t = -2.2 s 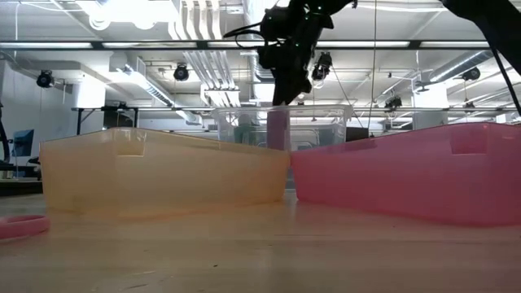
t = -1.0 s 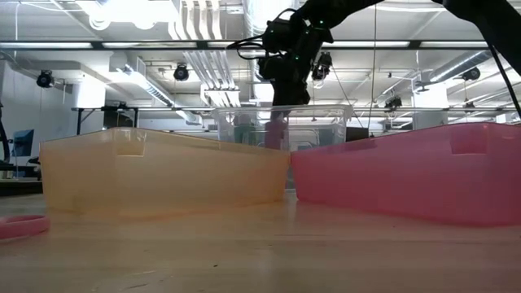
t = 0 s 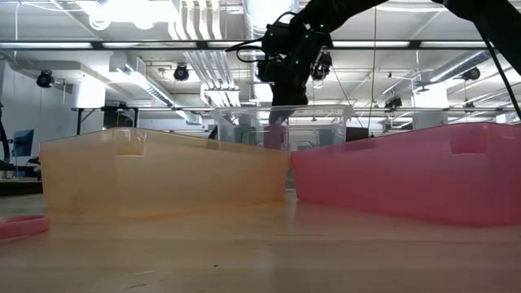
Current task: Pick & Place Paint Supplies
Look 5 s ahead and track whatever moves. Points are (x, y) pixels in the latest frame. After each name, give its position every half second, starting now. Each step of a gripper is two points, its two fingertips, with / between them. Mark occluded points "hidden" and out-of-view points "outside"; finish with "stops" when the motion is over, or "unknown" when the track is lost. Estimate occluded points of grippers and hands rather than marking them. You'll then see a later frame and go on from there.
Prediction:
robot's left gripper: outside outside outside (188, 12)/outside (193, 11)/outside (197, 9)/outside (198, 8)/outside (199, 8)/outside (199, 7)/outside (201, 5)/outside outside
robot's right gripper: (272, 121)/(276, 124) (274, 97)/(282, 105) (313, 36)/(315, 53) (361, 10)/(361, 35) (405, 84)/(428, 86) (392, 123)/(419, 125) (399, 143)/(427, 143) (400, 174)/(429, 172) (399, 184)/(428, 182) (406, 183)/(421, 183) (382, 123)/(396, 129)

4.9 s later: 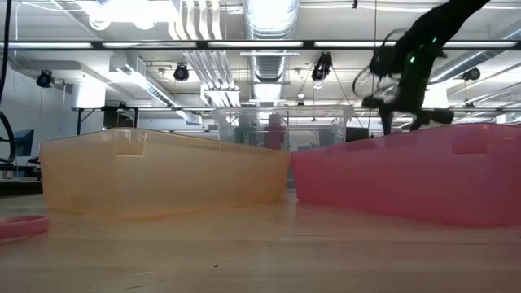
purple paint bottle: hidden (370, 35) (357, 1) hidden hidden hidden hidden hidden hidden hidden hidden
robot's right gripper: (388, 143)/(403, 147) (364, 34)/(367, 47) outside/(346, 2) outside outside outside outside outside outside outside outside

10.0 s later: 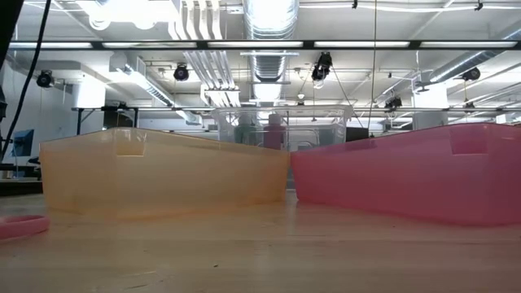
purple paint bottle: hidden hidden hidden (308, 19) (291, 58) (272, 77) (255, 108) (244, 132) (243, 140) (241, 147) (241, 149)
robot's left gripper: outside outside outside outside (272, 35)/(277, 27) (255, 49)/(260, 42) (242, 77)/(247, 71) (231, 101)/(236, 96) (231, 116)/(236, 112) (231, 119)/(238, 113) (236, 85)/(245, 76)

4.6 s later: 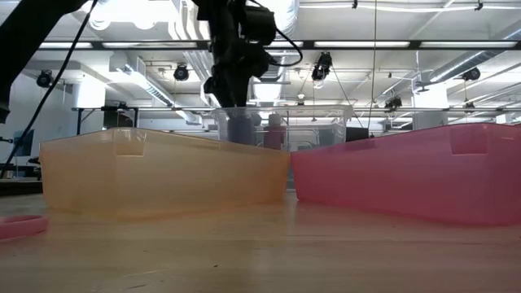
robot's left gripper: (231, 117)/(240, 110) (229, 78)/(237, 72) (181, 111)/(188, 109) (164, 164)/(175, 163) (159, 181)/(169, 181) (158, 188)/(167, 189) (160, 189)/(170, 189) (168, 186)/(178, 186) (168, 187)/(178, 187) (169, 187)/(179, 187) (166, 192)/(175, 192)

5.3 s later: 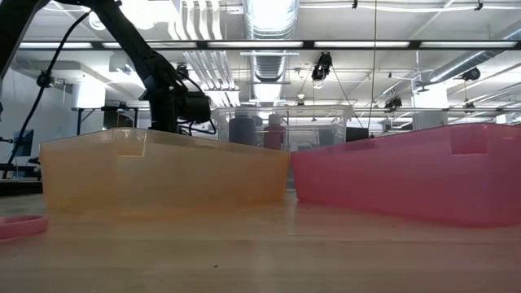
pink-handled scissors: hidden hidden hidden (218, 70) (311, 54) (361, 65) hidden hidden hidden hidden hidden
robot's left gripper: (167, 194)/(171, 194) (171, 185)/(172, 185) (178, 149)/(180, 148) (207, 77)/(208, 75) (289, 44)/(290, 41) (356, 73)/(358, 70) (358, 74)/(366, 63) outside outside outside outside

